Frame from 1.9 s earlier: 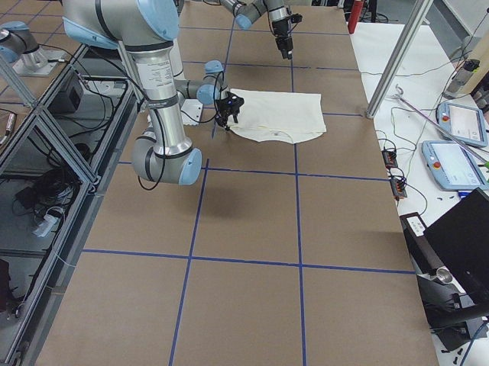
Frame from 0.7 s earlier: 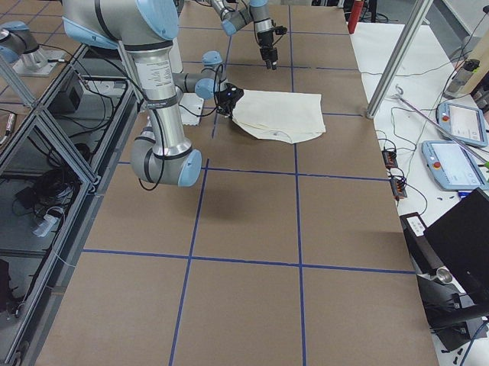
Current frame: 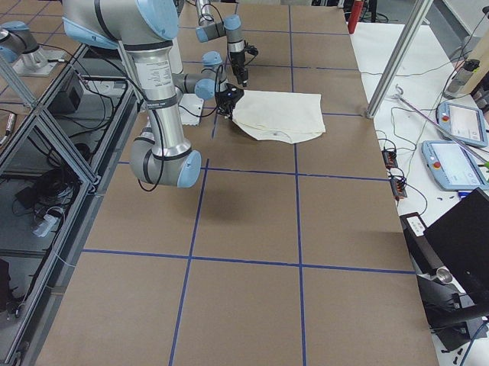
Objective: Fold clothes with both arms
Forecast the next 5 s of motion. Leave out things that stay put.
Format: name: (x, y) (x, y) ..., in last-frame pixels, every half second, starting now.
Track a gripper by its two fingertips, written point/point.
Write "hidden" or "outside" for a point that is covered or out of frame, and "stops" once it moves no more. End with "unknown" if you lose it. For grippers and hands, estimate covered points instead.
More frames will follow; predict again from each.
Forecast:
cream white shirt: (277, 115) (277, 115) (276, 115) (275, 115) (269, 115) (263, 114) (266, 116) (268, 117) stops
robot's left gripper: (240, 85)/(244, 88) (237, 89)/(240, 92) (235, 91)/(237, 93) (233, 90)/(233, 90) (221, 72)/(222, 72) (240, 71)/(240, 71) (262, 77)/(262, 77) (279, 81)/(279, 81) (292, 82)/(292, 82) (288, 75)/(289, 76) (285, 82)/(285, 82)
robot's right gripper: (231, 119)/(231, 119) (231, 119)/(231, 119) (231, 118)/(231, 118) (230, 116)/(230, 116) (216, 104)/(216, 104) (241, 99)/(240, 99) (260, 106)/(260, 106) (273, 117)/(272, 117) (281, 123)/(281, 124) stops

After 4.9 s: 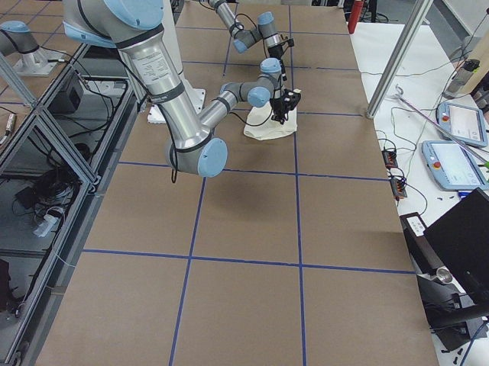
robot's left gripper: (285, 81)/(285, 82) (281, 88)/(281, 88) (263, 95)/(263, 95) (251, 89)/(251, 89) (255, 84)/(255, 84) (267, 87)/(267, 86) (266, 93)/(266, 93) (258, 96)/(258, 96) (252, 93)/(252, 93) (255, 74)/(255, 74) (264, 46)/(264, 46)
robot's right gripper: (283, 124)/(282, 124) (283, 123)/(283, 124) (283, 122)/(283, 122) (284, 122)/(284, 122) (289, 122)/(288, 124) (297, 106)/(290, 118) (296, 102)/(288, 117) (296, 101)/(288, 116) (296, 100)/(288, 115) (296, 105)/(288, 120) (295, 138)/(288, 156)

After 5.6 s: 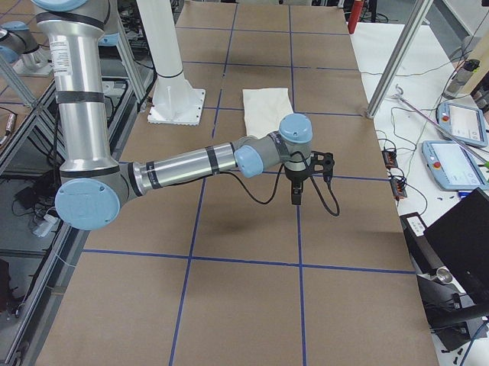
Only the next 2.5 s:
robot's left gripper: (280, 5)/(280, 5) outside/(269, 1) outside/(266, 3) outside/(268, 0) outside outside
robot's right gripper: (299, 180)/(297, 202) (277, 194)/(279, 218) (269, 195)/(272, 218) (270, 193)/(273, 216) stops

